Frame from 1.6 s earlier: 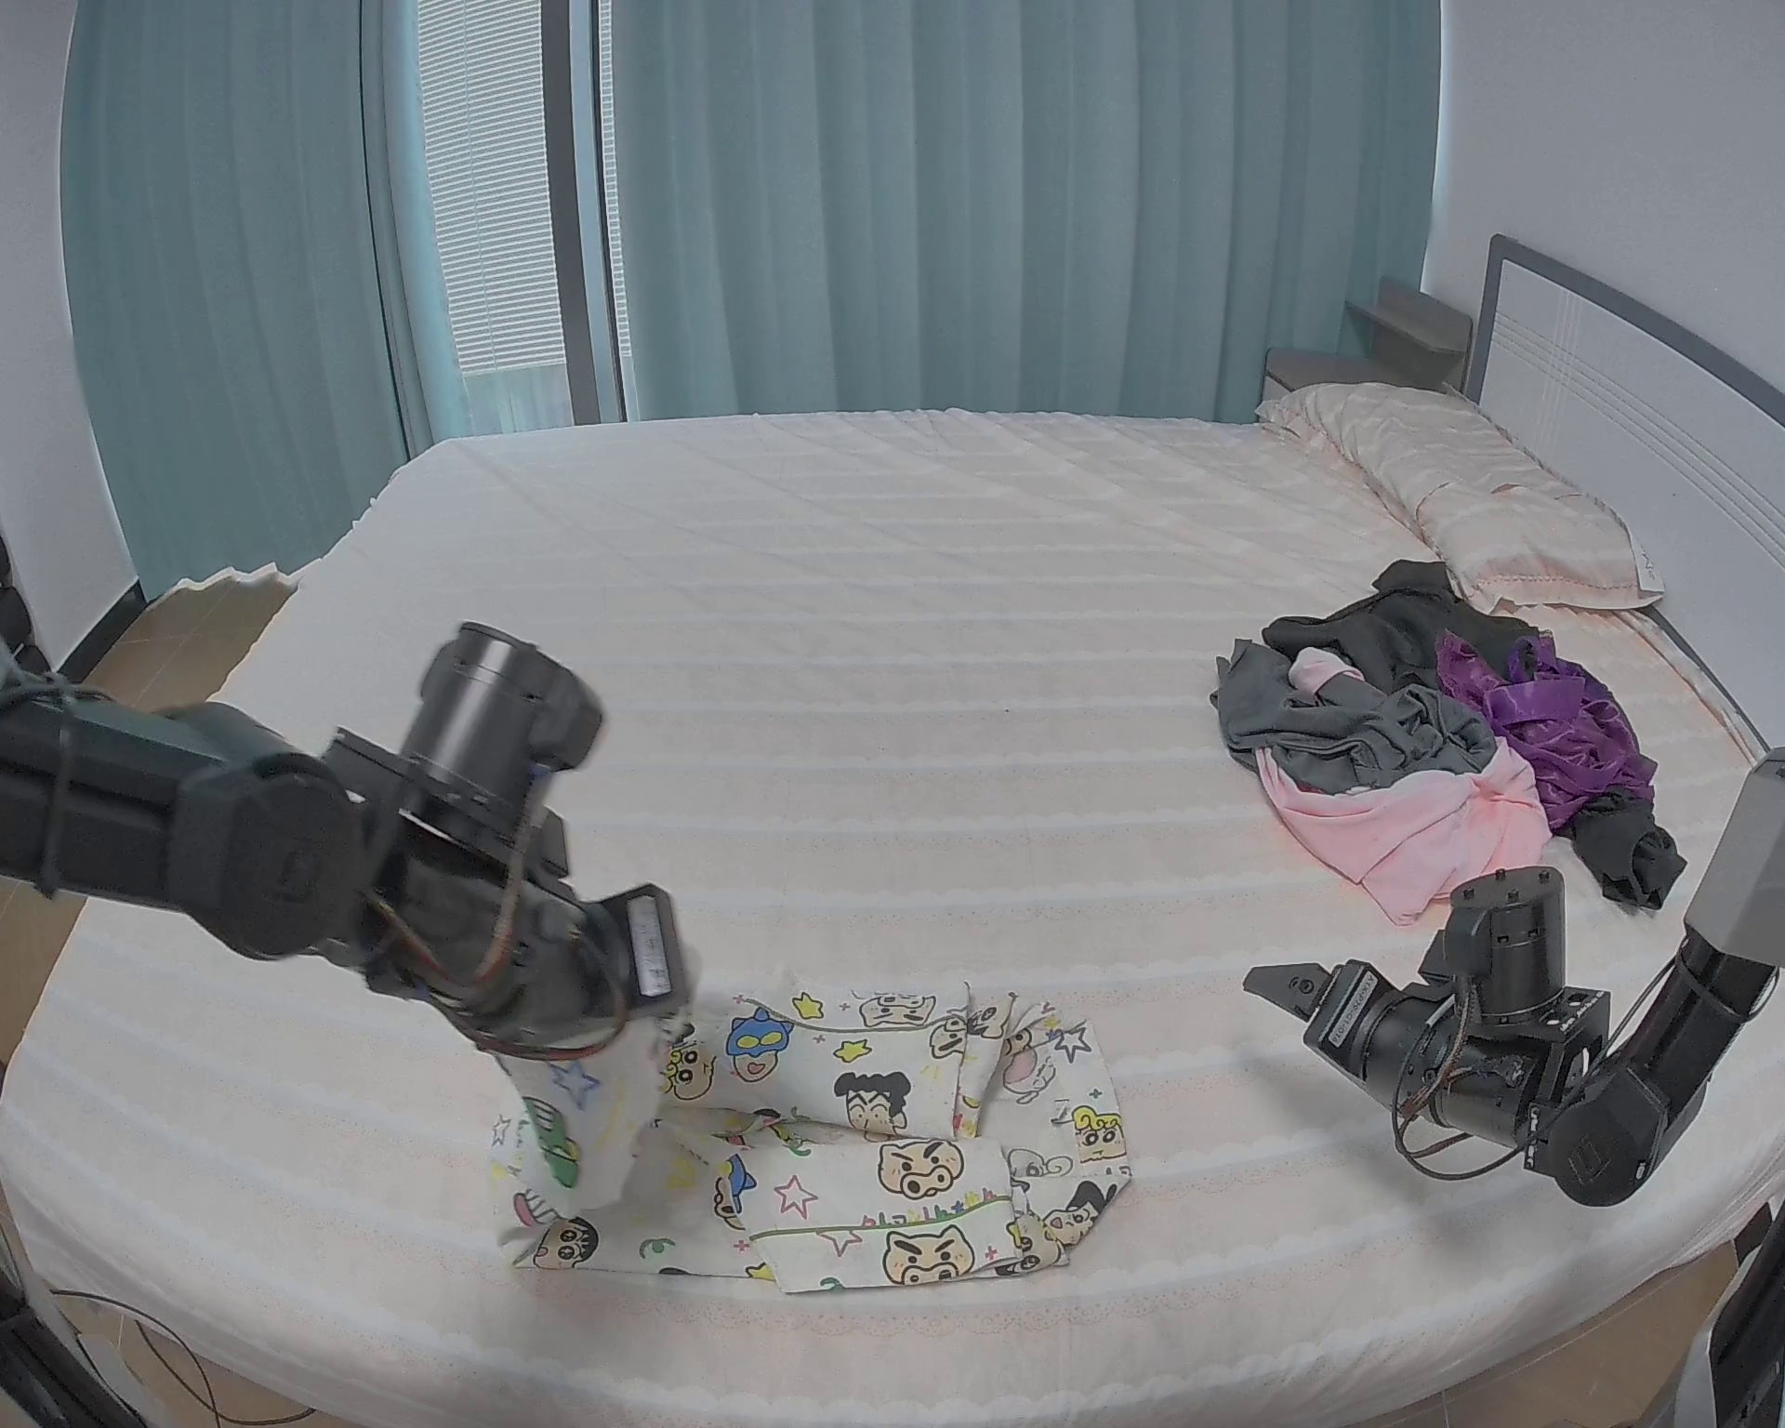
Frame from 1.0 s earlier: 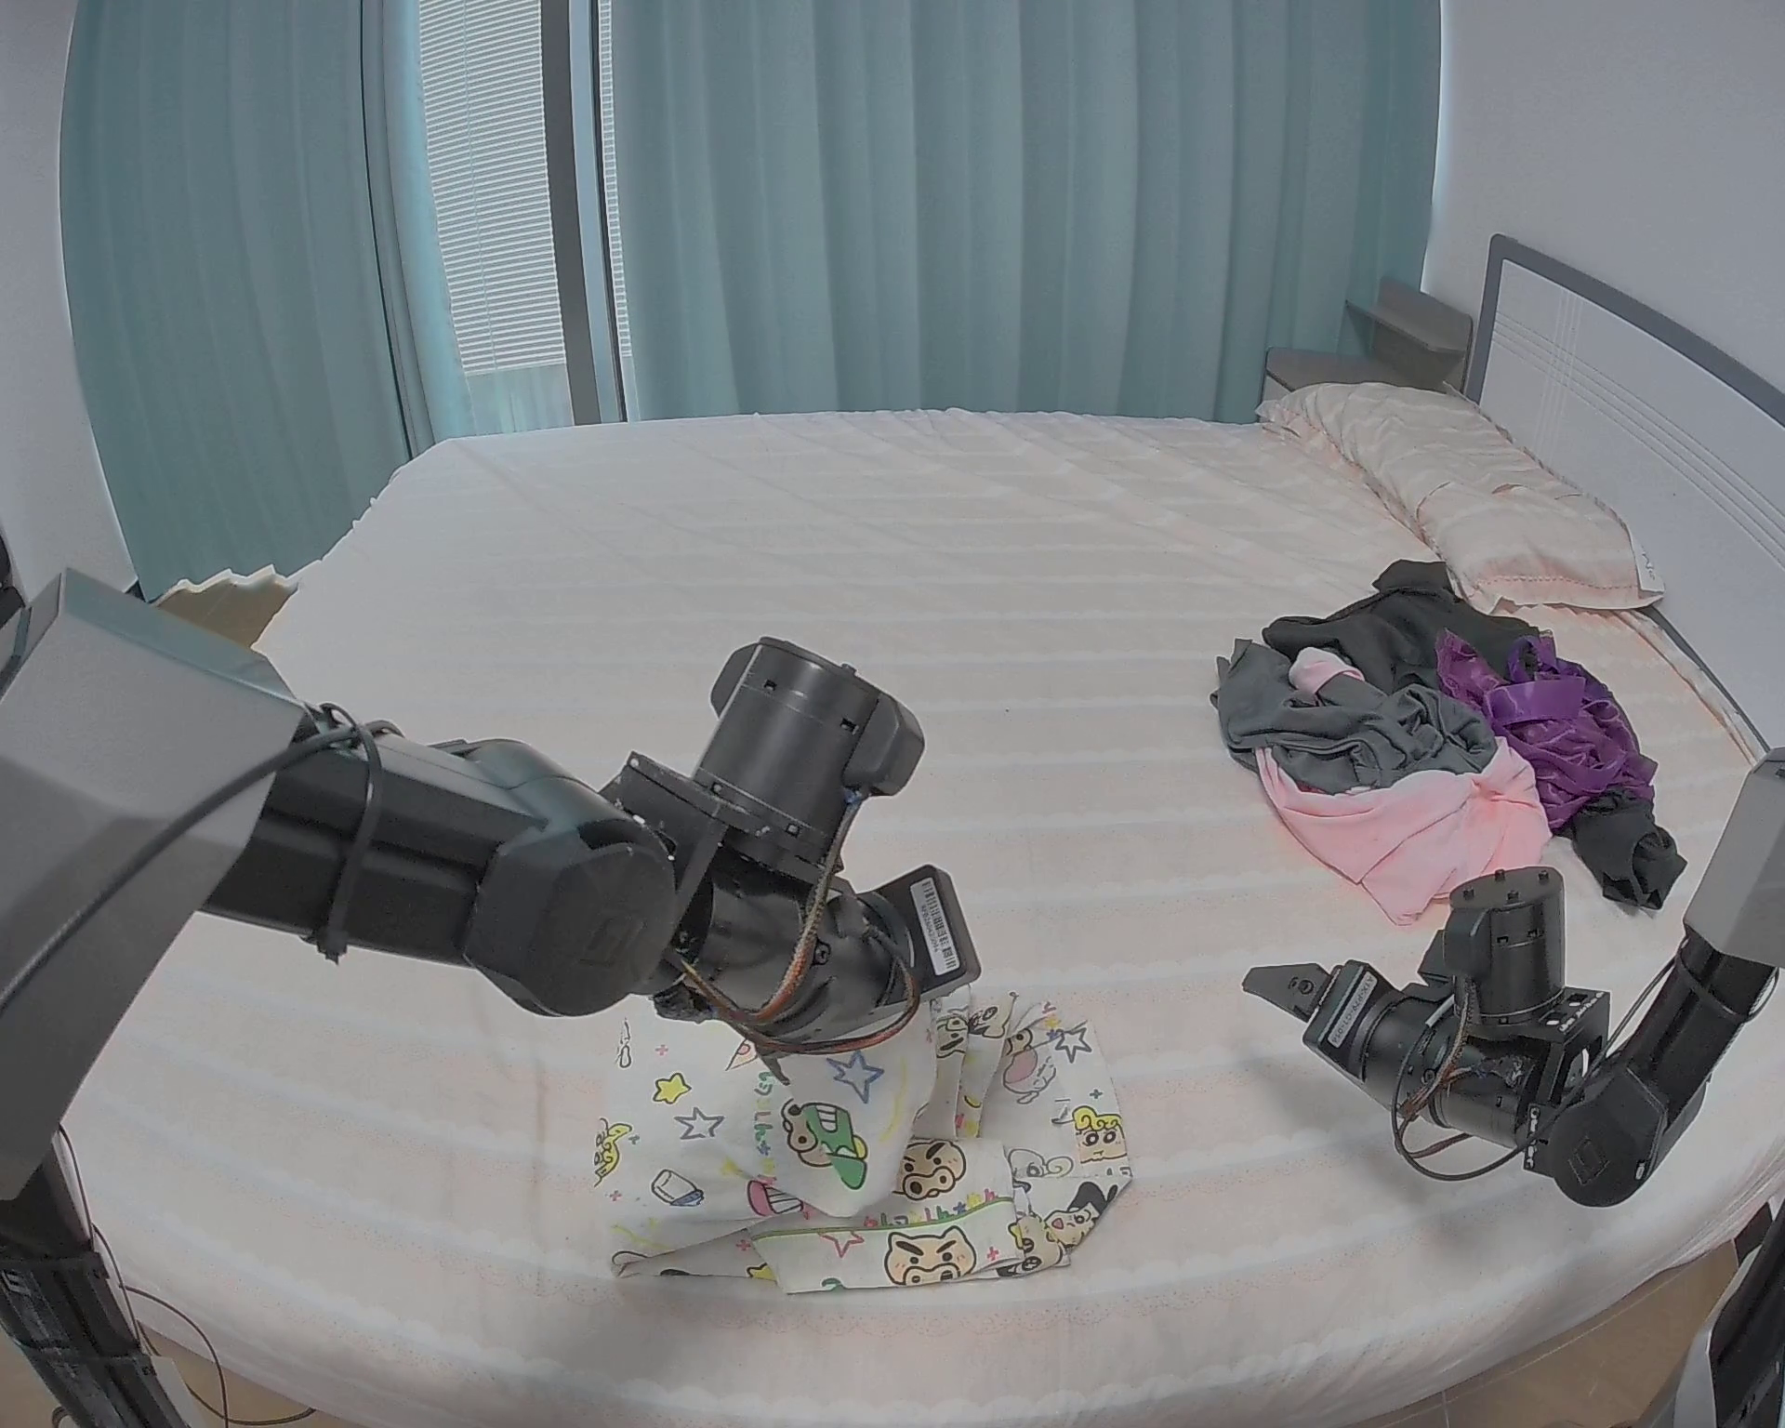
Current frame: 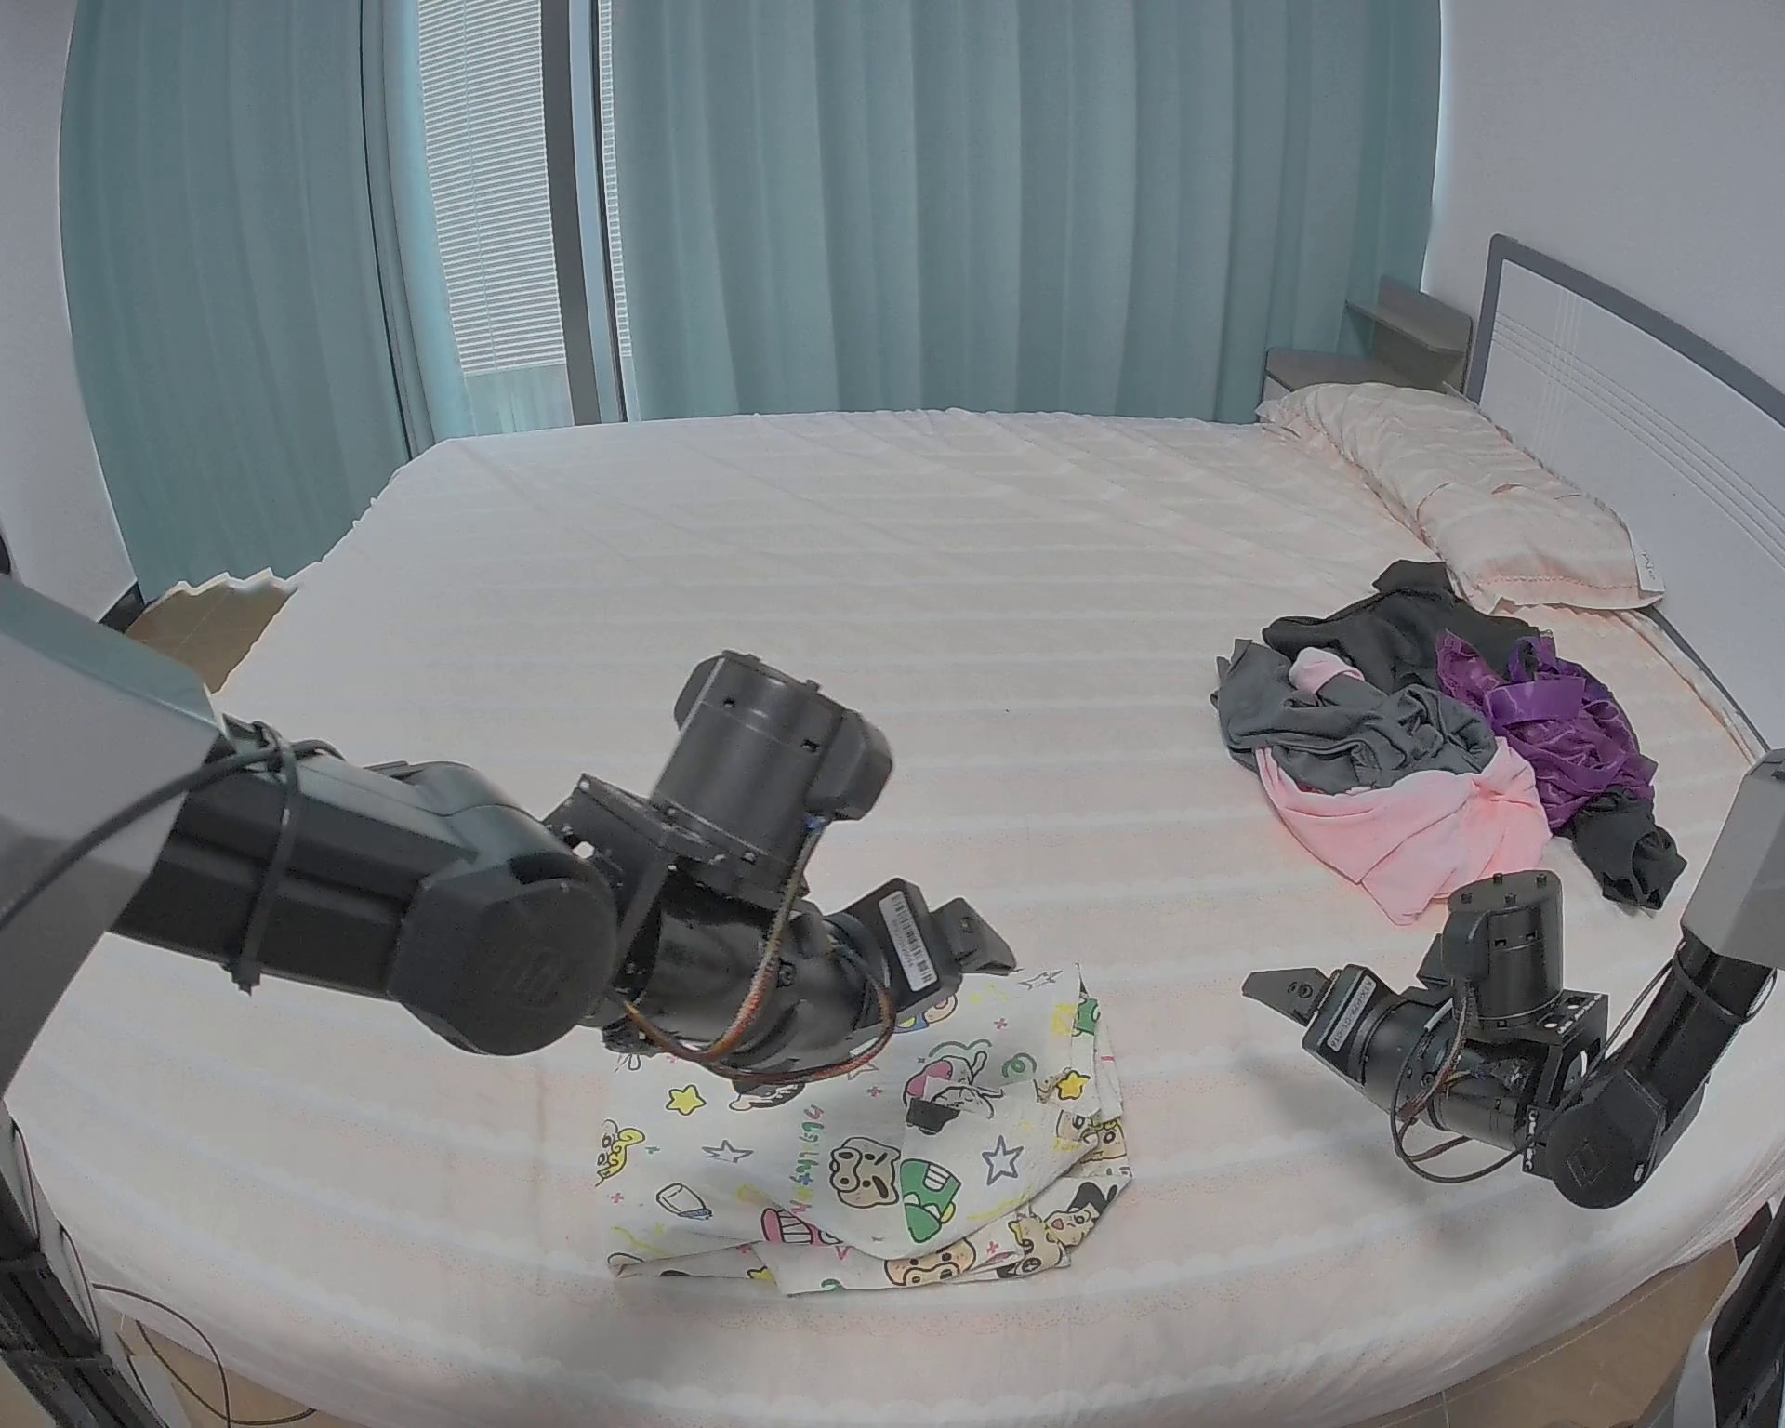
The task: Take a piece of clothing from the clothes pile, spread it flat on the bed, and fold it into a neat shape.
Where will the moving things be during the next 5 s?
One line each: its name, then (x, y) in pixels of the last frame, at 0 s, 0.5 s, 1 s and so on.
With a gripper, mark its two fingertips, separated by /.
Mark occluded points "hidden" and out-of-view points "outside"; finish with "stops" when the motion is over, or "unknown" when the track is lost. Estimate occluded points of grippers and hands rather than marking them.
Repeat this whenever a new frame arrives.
white cartoon-print garment: (865, 1132) (865, 1097) (865, 1061) (924, 1062) (957, 1071) stops
robot's left gripper: (840, 1048)/(996, 963) (698, 1152)/(827, 1050) (646, 1121)/(749, 1000) (623, 1112)/(715, 985) (621, 1137)/(715, 1014) (620, 1144)/(716, 1022) (620, 1152)/(719, 1035) (622, 1160)/(722, 1044) stops
robot's right gripper: (1254, 983)/(1339, 1051) (1247, 989)/(1334, 1058) (1224, 1005)/(1315, 1068) (1130, 1002)/(1243, 1025) (1015, 1011)/(1134, 988) (1080, 1043)/(1086, 1040) (1207, 1131)/(1213, 1129) (1212, 1151)/(1327, 1120) (1119, 1024)/(1231, 1058) (1043, 1117)/(1158, 1152) (1091, 1001)/(1197, 1048)

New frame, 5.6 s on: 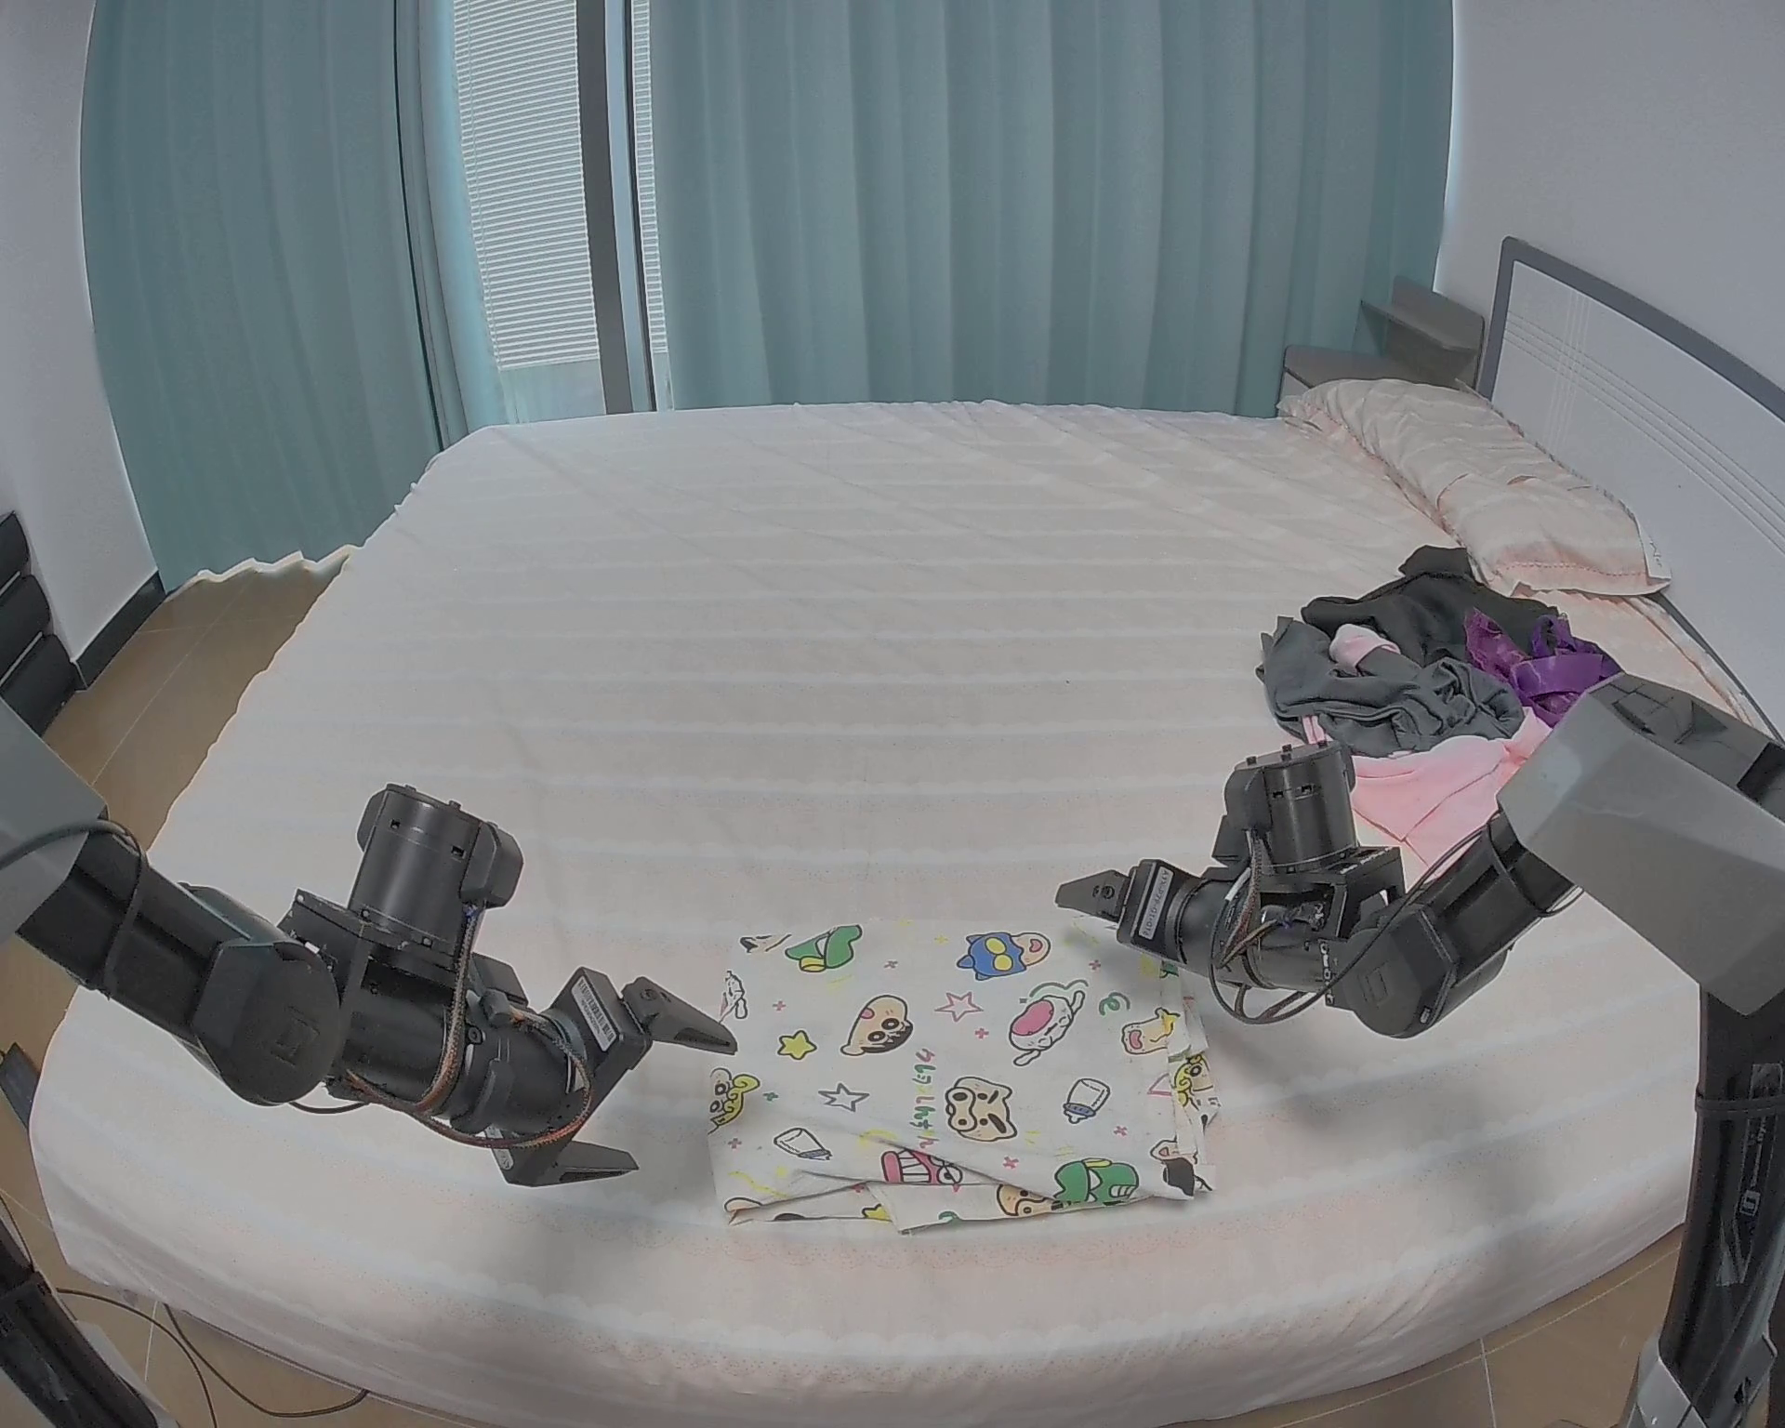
robot's right gripper: (1068, 893)/(1170, 937) (1122, 911)/(1131, 915) (1151, 896)/(1156, 898) (1139, 865)/(1234, 917) (1165, 1041)/(1269, 1078) (1108, 1096)/(1218, 1118) (1095, 1126)/(1175, 1140) (1167, 1146)/(1172, 1147) (1180, 1150)/(1212, 1155) (1144, 1113)/(1247, 1135) (1098, 1114)/(1203, 1135)

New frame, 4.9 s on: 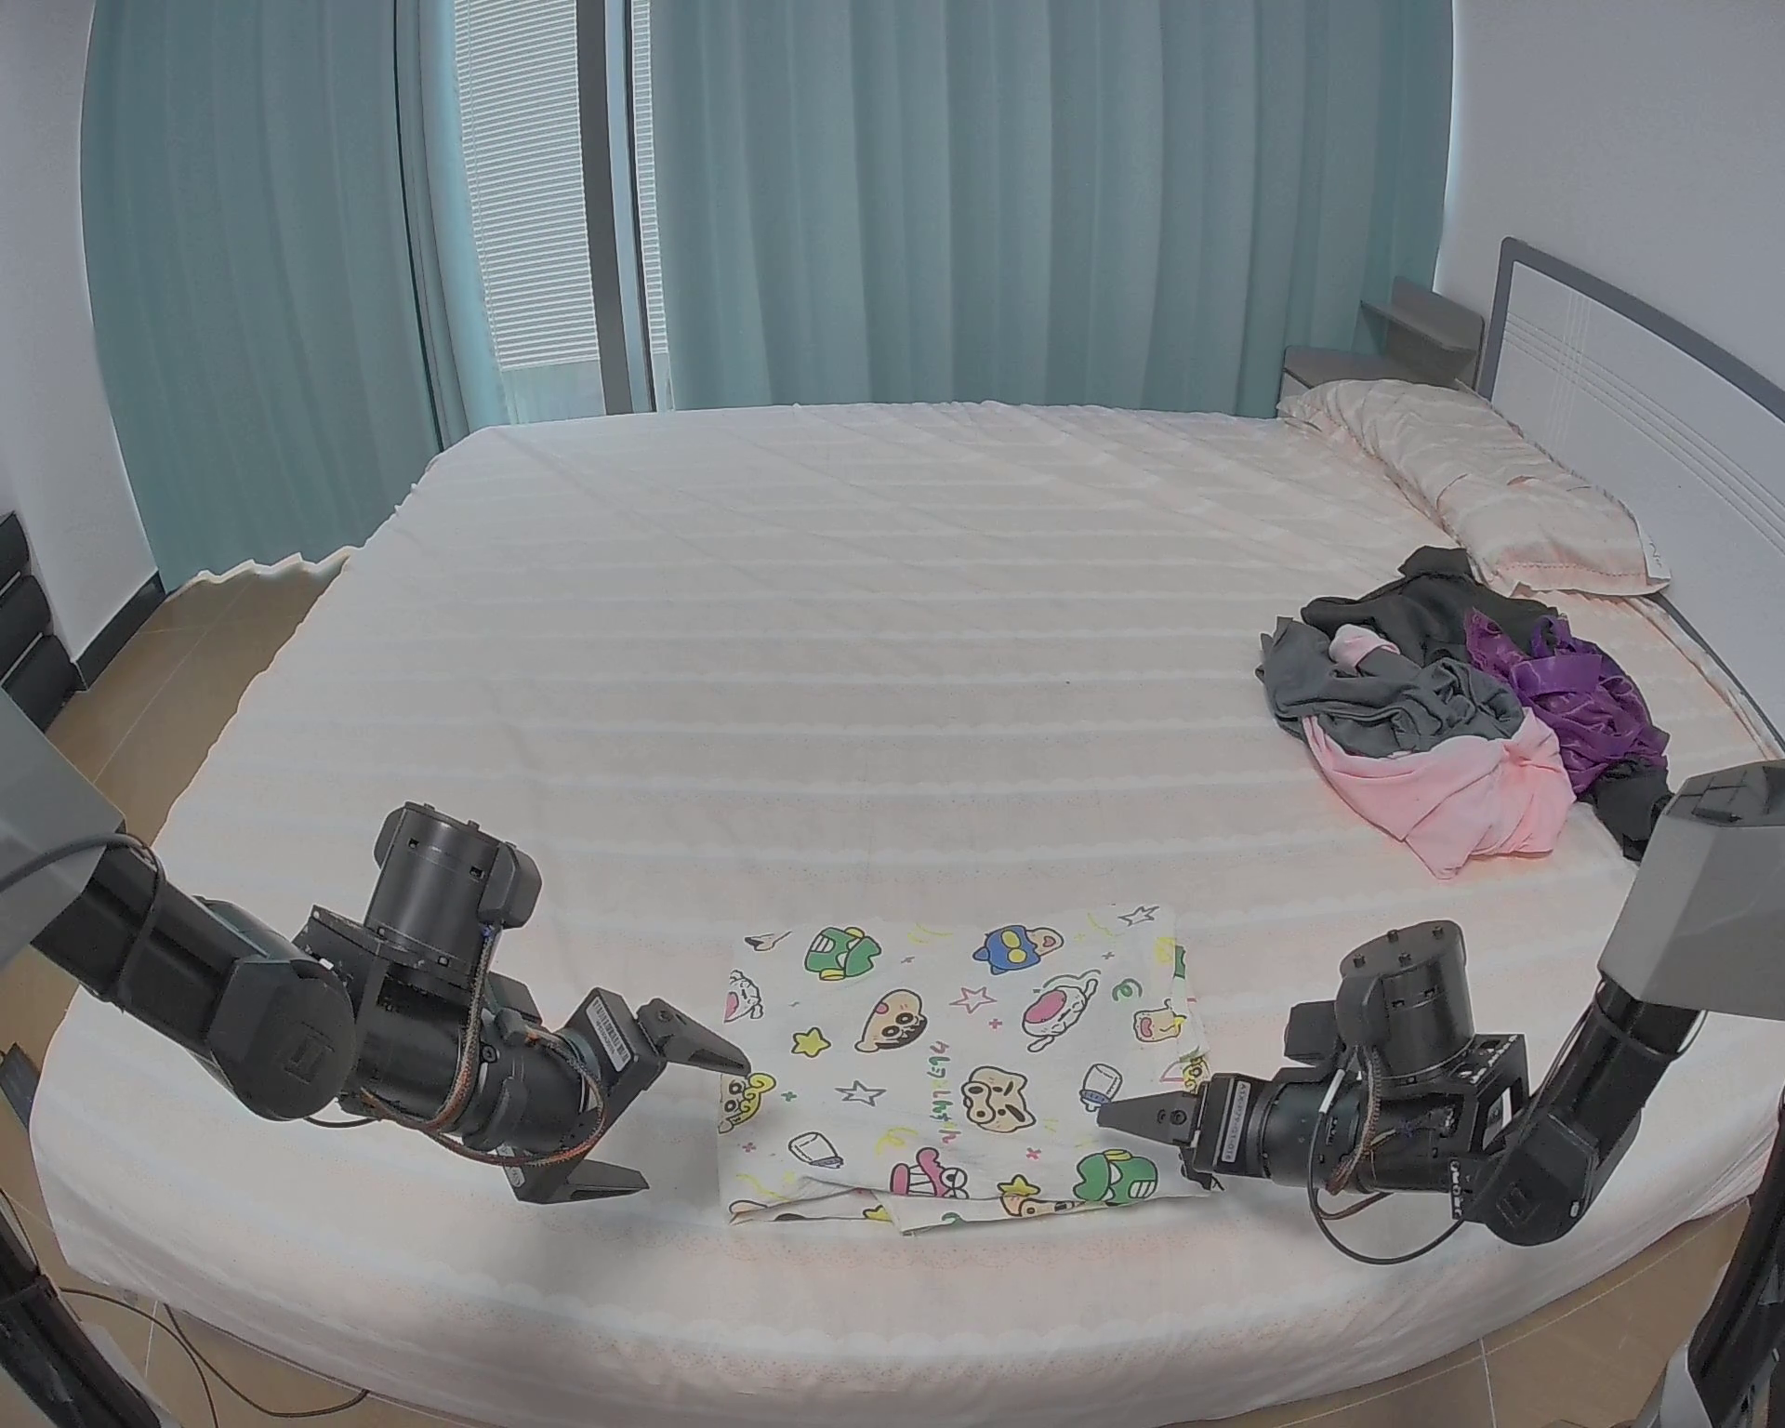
white cartoon-print garment: (968, 1071) (974, 1074) (980, 1076) (979, 1077) (979, 1077) (979, 1077) (979, 1077) (984, 1081) (990, 1082) (1015, 1085) (1026, 1085)
robot's left gripper: (643, 1179)/(743, 1068) (643, 1179)/(743, 1068) (643, 1180)/(744, 1070) (646, 1180)/(747, 1070) (681, 1123)/(785, 1024) (736, 1089)/(851, 1029) (781, 1104)/(868, 1062) (830, 1081)/(841, 1073) (855, 1066)/(866, 1057) stops
robot's right gripper: (1106, 1110)/(1210, 1130) (1152, 1147)/(1161, 1149) (1188, 1177)/(1194, 1178) (1162, 1180)/(1235, 1190) (1162, 1077)/(1260, 1105) (1119, 1046)/(1216, 1076) (1097, 1059)/(1169, 1080) (1120, 1072)/(1127, 1075) (1137, 1046)/(1143, 1050) (1161, 1034)/(1167, 1038) (1171, 1030)/(1177, 1035)

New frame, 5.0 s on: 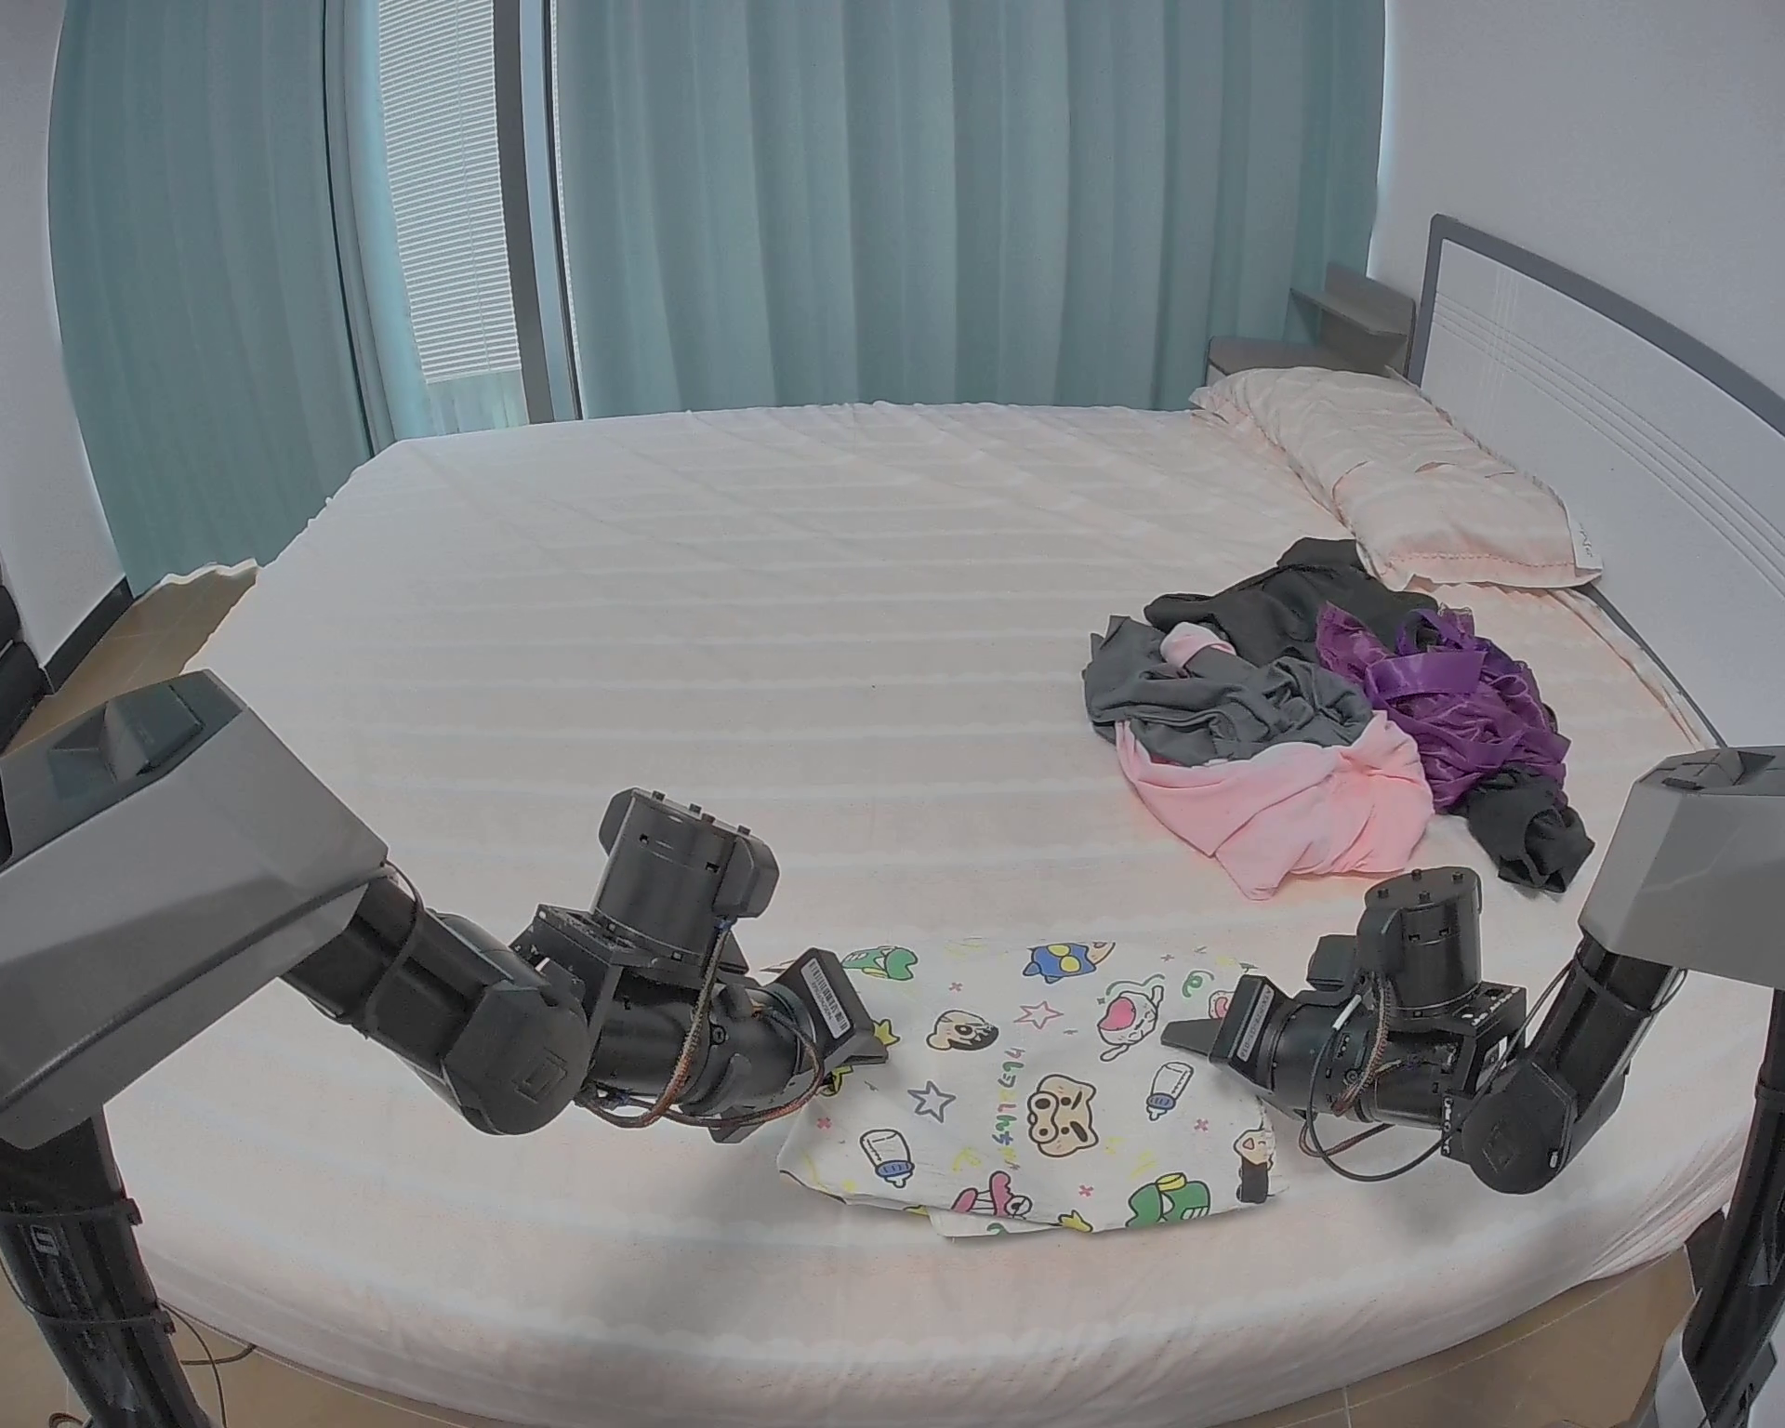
white cartoon-print garment: (1026, 1085) (1032, 1088) (1010, 1118) stops
robot's left gripper: (867, 1061)/(878, 1052) (865, 1065)/(877, 1055) (787, 1146)/(901, 1065) (702, 1120)/(827, 1038) (722, 1084)/(837, 982) (735, 1087)/(852, 986) (787, 1113)/(907, 1011) (821, 1156)/(942, 1063) (828, 1186)/(951, 1103) (809, 1182)/(936, 1099) (810, 1183)/(936, 1100)
robot's right gripper: (1171, 1030)/(1177, 1035) (1178, 1030)/(1184, 1035) (1147, 1034)/(1230, 1080) (1200, 1152)/(1298, 1156) (1230, 1221)/(1264, 1215) (1269, 1274)/(1274, 1272) (1286, 1250)/(1293, 1248) (1242, 1186)/(1336, 1173) (1196, 959)/(1273, 1011) (1141, 928)/(1223, 980) (1185, 955)/(1189, 958)

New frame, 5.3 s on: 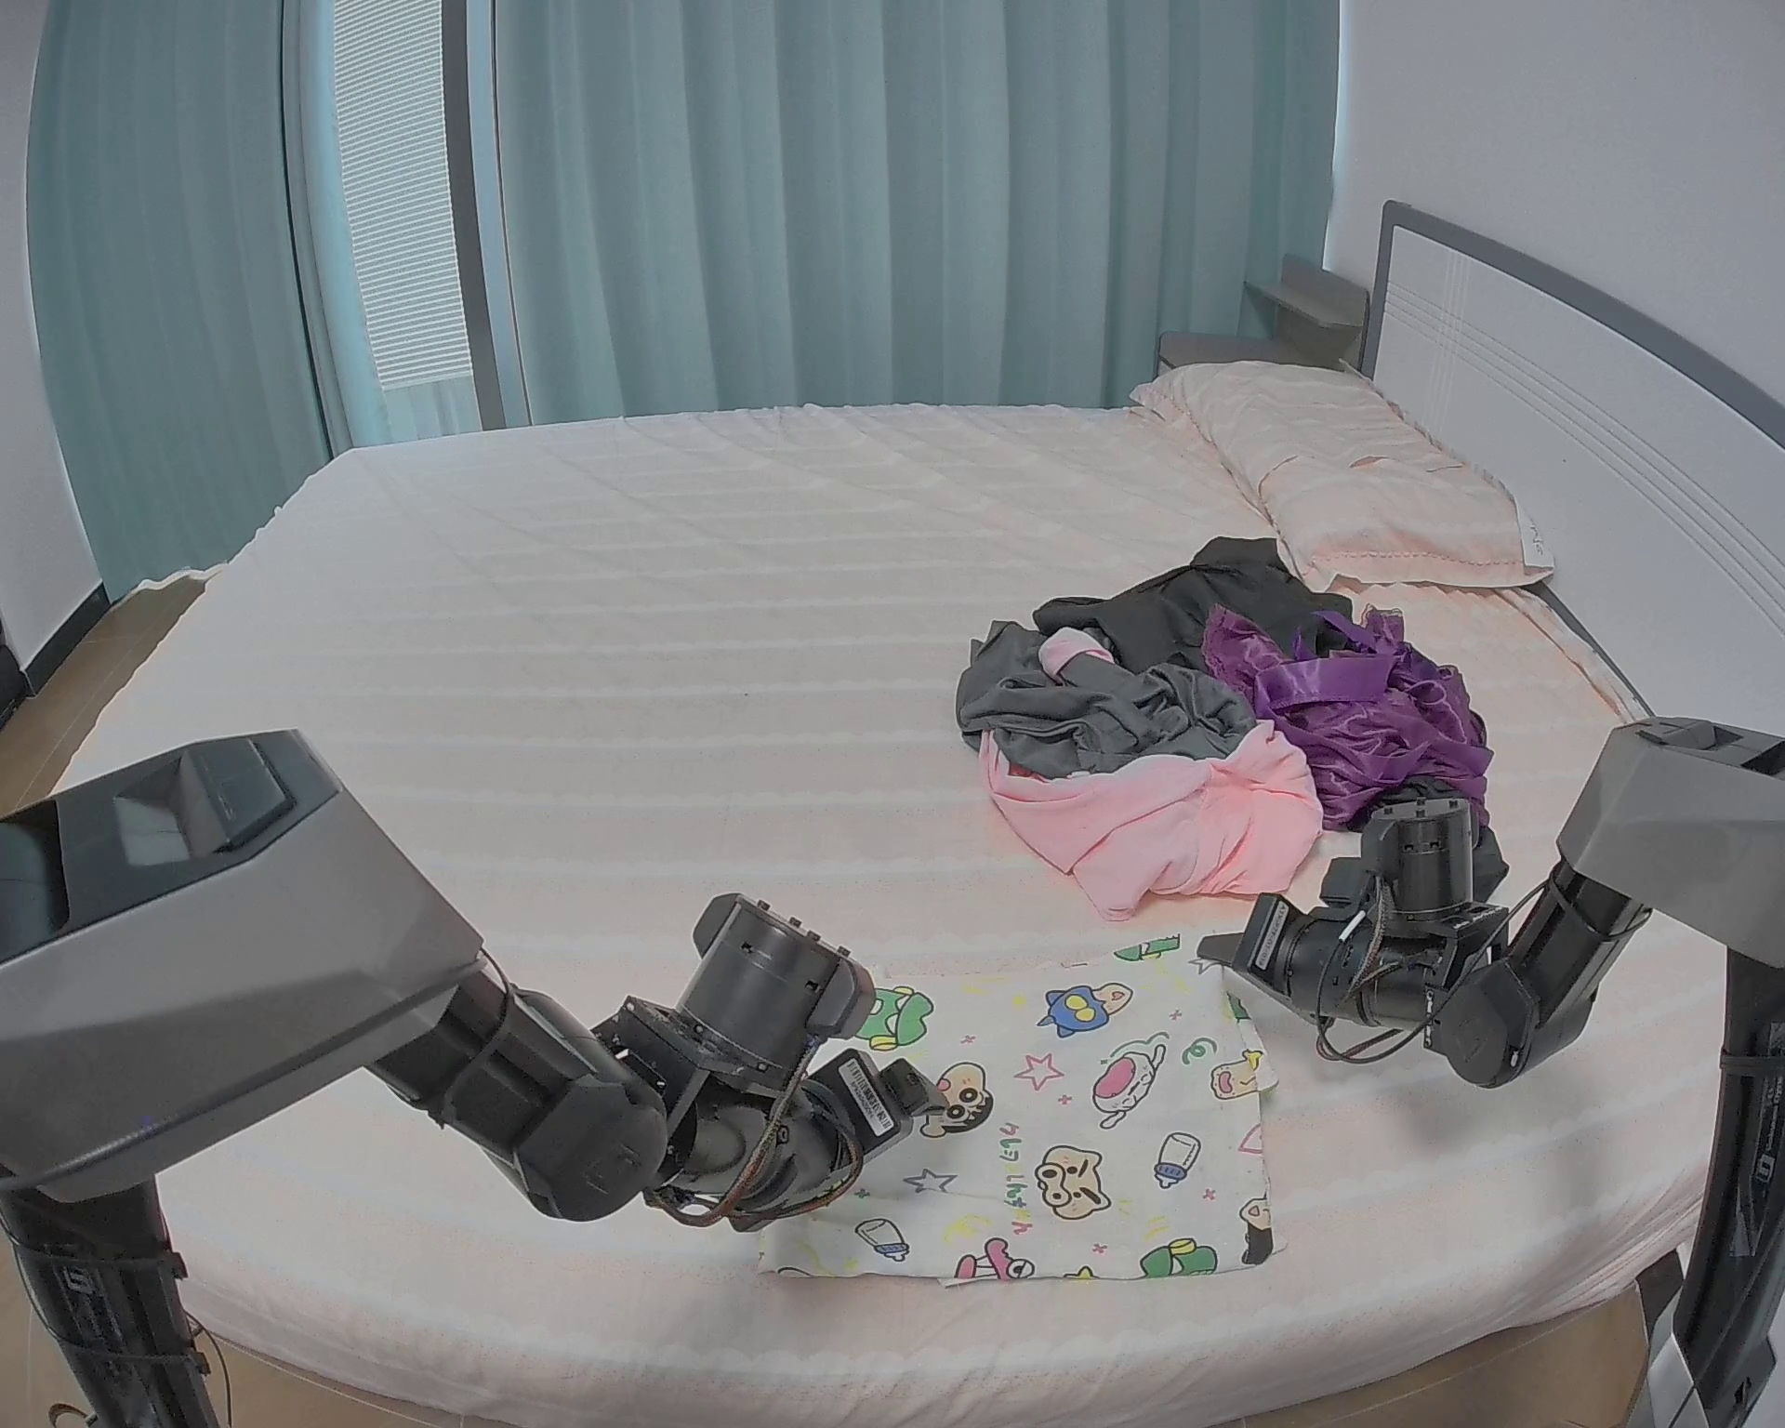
robot's left gripper: (810, 1188)/(936, 1106) (810, 1196)/(936, 1115) (804, 1162)/(928, 1074) (757, 1114)/(874, 1016) (511, 936)/(619, 810) (58, 884)/(140, 797) outside outside outside/(70, 1144) (31, 1161)/(150, 1207) (44, 1174)/(157, 1214)
robot's right gripper: (1205, 945)/(1209, 948) (1206, 925)/(1227, 940) (1174, 898)/(1249, 952) (1188, 889)/(1270, 943) (1354, 771)/(1432, 824) (1576, 871)/(1637, 884) (1655, 1103)/(1730, 1065) (1657, 1221)/(1756, 1149) (1665, 1216)/(1765, 1139) stops

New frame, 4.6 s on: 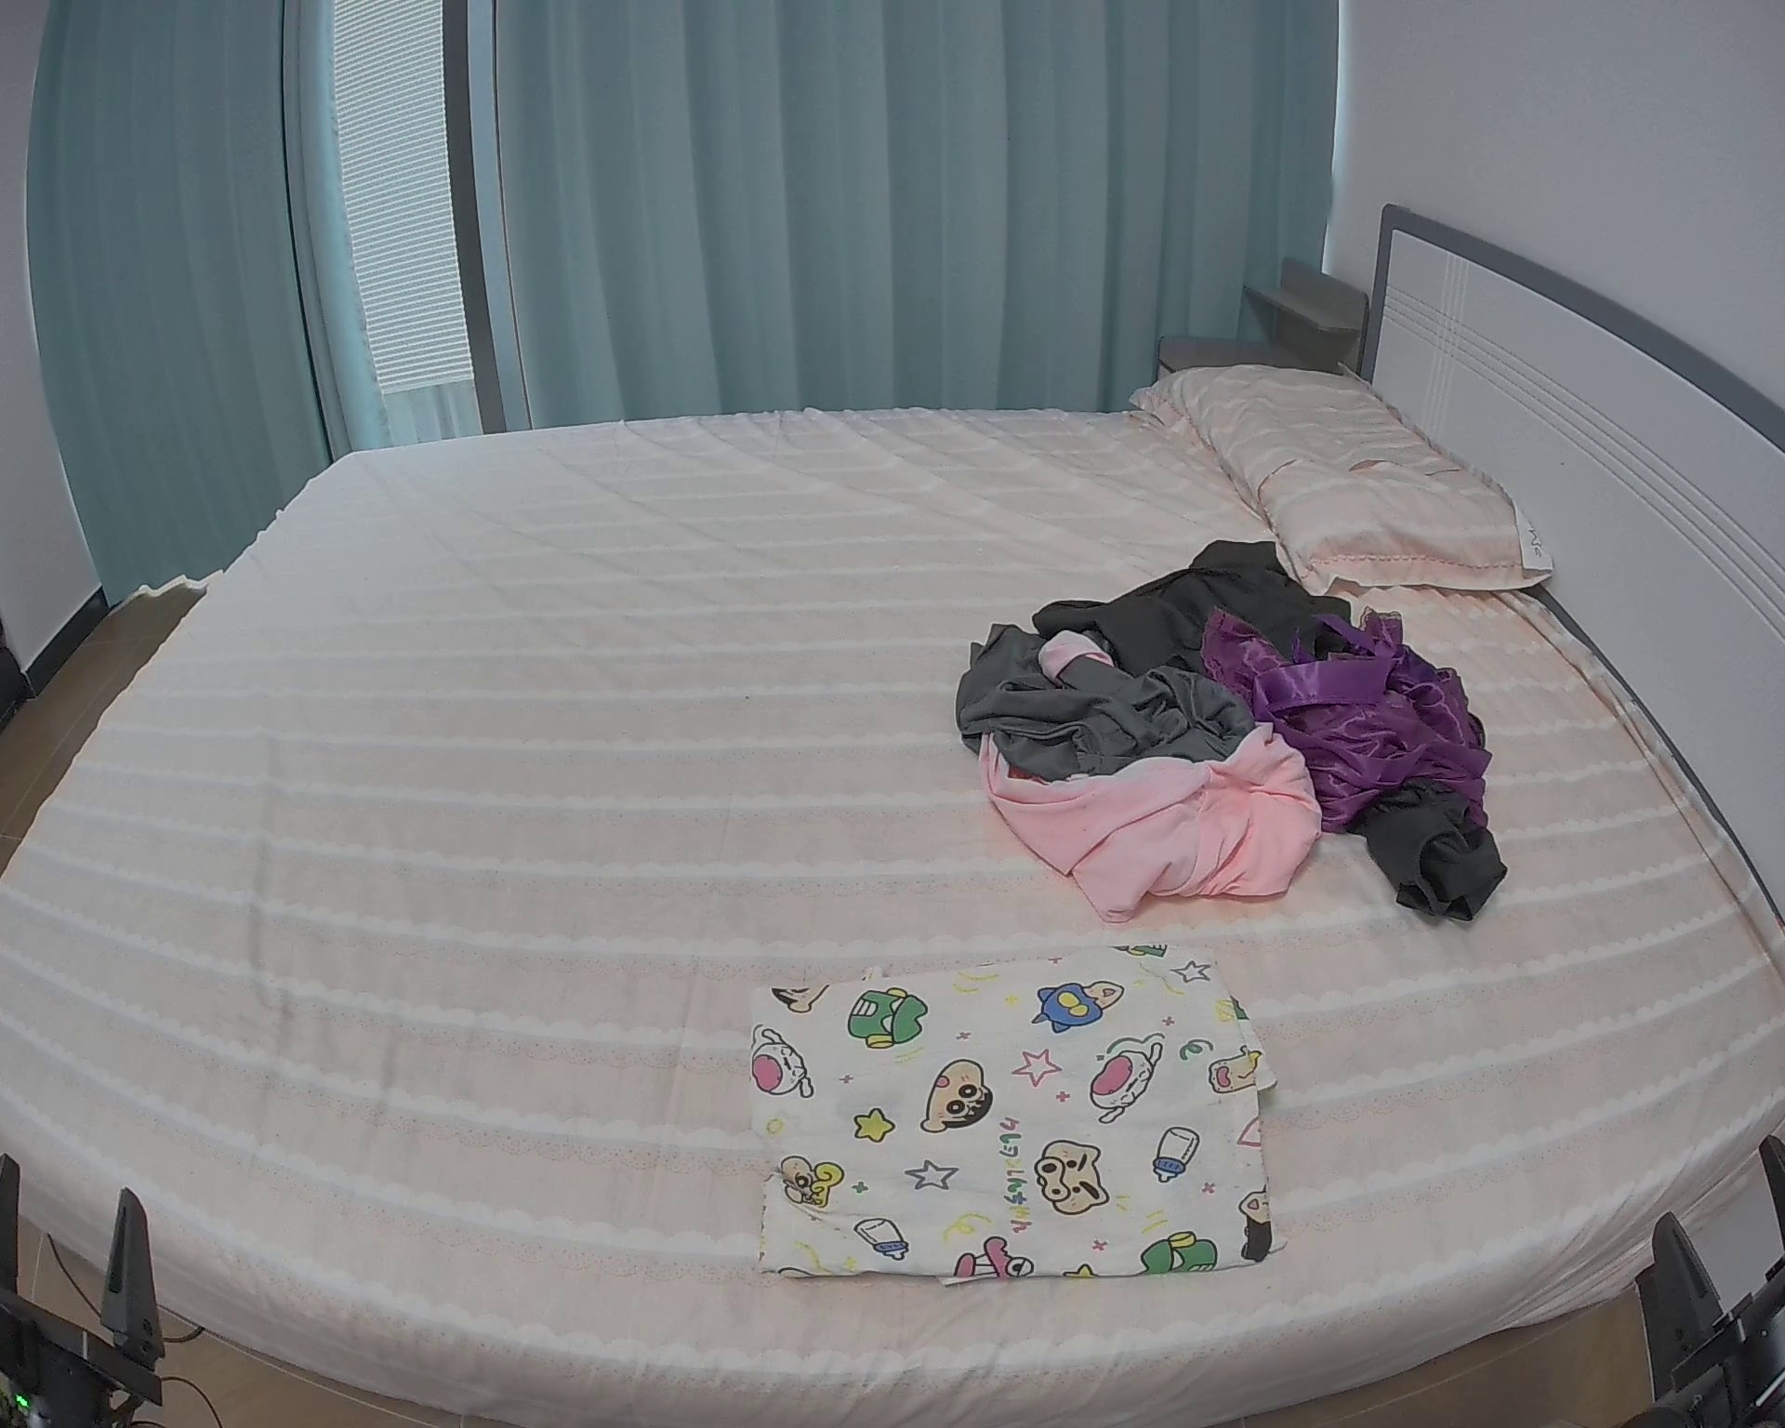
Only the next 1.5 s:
robot's left gripper: (13, 1161)/(128, 1194) (64, 1181)/(184, 1235) stops

